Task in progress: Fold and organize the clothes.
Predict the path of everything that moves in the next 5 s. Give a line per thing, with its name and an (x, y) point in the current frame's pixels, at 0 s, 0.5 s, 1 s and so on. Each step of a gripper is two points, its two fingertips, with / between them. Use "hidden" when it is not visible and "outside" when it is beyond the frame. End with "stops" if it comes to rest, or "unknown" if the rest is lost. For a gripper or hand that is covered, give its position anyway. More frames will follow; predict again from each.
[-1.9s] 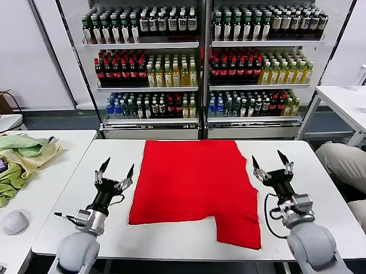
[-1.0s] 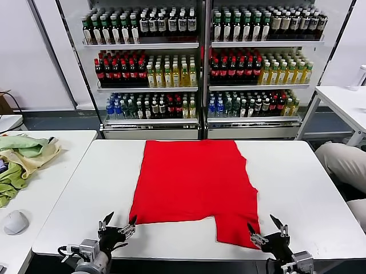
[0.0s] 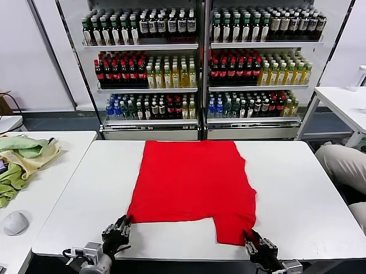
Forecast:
red T-shirt: (193, 186) (193, 188) (190, 196) (187, 198) (188, 189) (188, 185) stops
robot's left gripper: (128, 222)/(131, 222) (129, 225)/(130, 225) (117, 238)/(118, 238) (113, 216)/(114, 217) (120, 200)/(121, 201) (126, 191)/(128, 191) (116, 191)/(128, 194) (117, 203)/(138, 207) (112, 207)/(132, 211) (120, 212)/(128, 213) (128, 215)/(129, 215)
robot's right gripper: (249, 232)/(247, 232) (251, 231)/(250, 231) (255, 238)/(253, 239) (257, 209)/(255, 210) (253, 198)/(251, 198) (247, 195)/(245, 196) (255, 197)/(243, 200) (267, 208)/(244, 212) (261, 211)/(240, 214) (251, 211)/(242, 213) (246, 215)/(244, 215)

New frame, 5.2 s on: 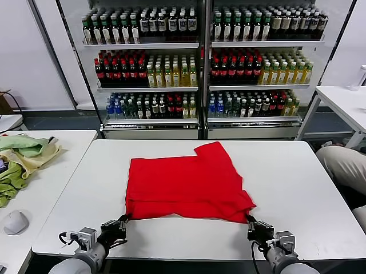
red T-shirt: (188, 186) (190, 196) (191, 204) (191, 205) (191, 205) (191, 205) (191, 205) (191, 205) (190, 205) (189, 206) (188, 207)
robot's left gripper: (127, 215)/(129, 215) (125, 227)/(126, 228) (117, 233)/(123, 235) (110, 210)/(130, 216) (113, 183)/(134, 187) (114, 170)/(132, 173) (121, 168)/(138, 171) (120, 170)/(137, 173) (129, 172)/(136, 174) (130, 171)/(131, 171) (129, 178)/(130, 178)
robot's right gripper: (249, 216)/(247, 217) (257, 228)/(255, 229) (261, 230)/(255, 232) (270, 201)/(249, 206) (254, 163)/(232, 166) (239, 152)/(220, 154) (234, 155)/(216, 156) (230, 157)/(213, 157) (223, 158)/(216, 158) (224, 153)/(223, 153) (234, 164)/(232, 164)

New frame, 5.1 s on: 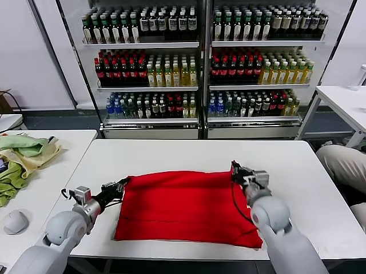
red T-shirt: (188, 207) (187, 215) (185, 218) (184, 219) (183, 221) (183, 221) (184, 221) (185, 221) (184, 221) (142, 215) (123, 214)
robot's left gripper: (128, 181)/(129, 181) (123, 195)/(124, 195) (123, 206)/(124, 206) (121, 207)/(122, 208) (117, 210)/(122, 212) (106, 202)/(125, 207) (106, 213)/(129, 211) (115, 219)/(130, 217) (123, 216)/(126, 216) (75, 199)/(77, 199) (72, 192)/(74, 192)
robot's right gripper: (236, 169)/(234, 169) (238, 191)/(236, 192) (239, 203)/(237, 203) (240, 203)/(239, 204) (241, 207)/(237, 208) (255, 197)/(236, 201) (259, 194)/(234, 200) (260, 195)/(235, 200) (261, 195)/(236, 200) (263, 192)/(237, 197) (265, 191)/(239, 196)

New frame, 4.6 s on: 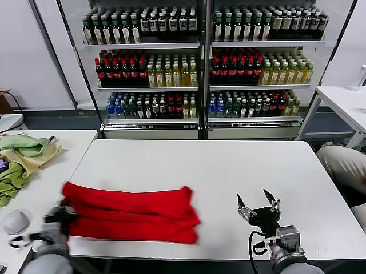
red T-shirt: (132, 214) (121, 214) (128, 214) (134, 214) (138, 214) (138, 214) (131, 213) (104, 208) (114, 202) (136, 196) (146, 191)
robot's left gripper: (58, 197)/(60, 197) (88, 192)/(90, 192) (133, 199)/(134, 199) (156, 191)/(168, 190) (98, 198)/(122, 196) (90, 211)/(111, 209) (104, 213)/(111, 212) (81, 195)/(83, 194) (101, 185)/(102, 184) (173, 187)/(174, 187) (150, 175)/(151, 175)

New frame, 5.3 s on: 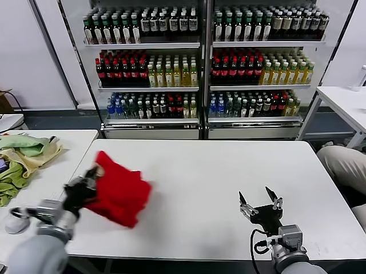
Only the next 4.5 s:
red T-shirt: (116, 191) (102, 197) (133, 197) (156, 197) (159, 197) (156, 197) (176, 197) (206, 195) stops
robot's left gripper: (93, 167)/(94, 167) (114, 178)/(116, 178) (155, 178)/(157, 178) (162, 161)/(176, 162) (96, 156)/(125, 160) (84, 157)/(113, 163) (85, 156)/(114, 162) (106, 155)/(132, 164) (120, 146)/(144, 158) (110, 145)/(136, 154)
robot's right gripper: (265, 189)/(239, 194) (267, 190)/(241, 195) (268, 189)/(242, 194) (261, 185)/(236, 190) (210, 186)/(188, 190) (188, 194)/(175, 197) (196, 187)/(194, 187) (245, 179)/(236, 181) (293, 161)/(268, 165) (295, 146)/(269, 151)

